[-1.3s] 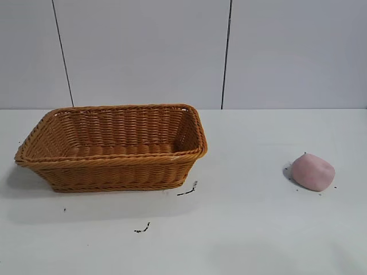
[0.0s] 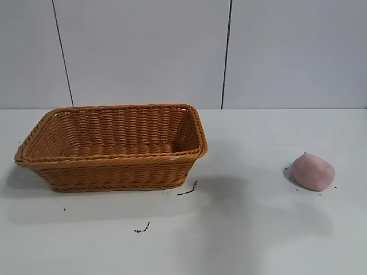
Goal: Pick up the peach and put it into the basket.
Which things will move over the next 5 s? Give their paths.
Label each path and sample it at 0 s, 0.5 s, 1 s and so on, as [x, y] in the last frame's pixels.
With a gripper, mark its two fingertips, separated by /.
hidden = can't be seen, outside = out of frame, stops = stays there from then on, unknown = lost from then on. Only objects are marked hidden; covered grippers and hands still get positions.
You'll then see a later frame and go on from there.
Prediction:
pink peach: [313, 172] [313, 172] [313, 172] [314, 171] [318, 145] [288, 72] [193, 64] [133, 113] [130, 134] [128, 151] [128, 151]
black gripper: outside [329, 128]/[360, 129] [302, 156]/[348, 158] [294, 177]/[334, 174] [309, 152]/[330, 141] [279, 78]/[299, 65] [186, 70]/[202, 56] [128, 114]/[147, 100] [127, 107]/[162, 94] [152, 93]/[198, 83] [225, 71]/[272, 68]

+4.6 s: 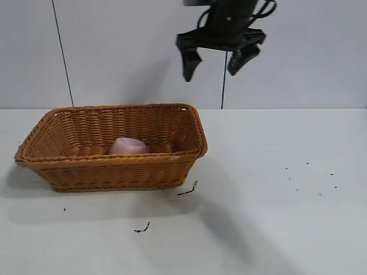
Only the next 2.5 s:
black gripper: [188, 81]/[232, 75] [239, 66]/[288, 65] [291, 52]/[343, 54] outside outside outside

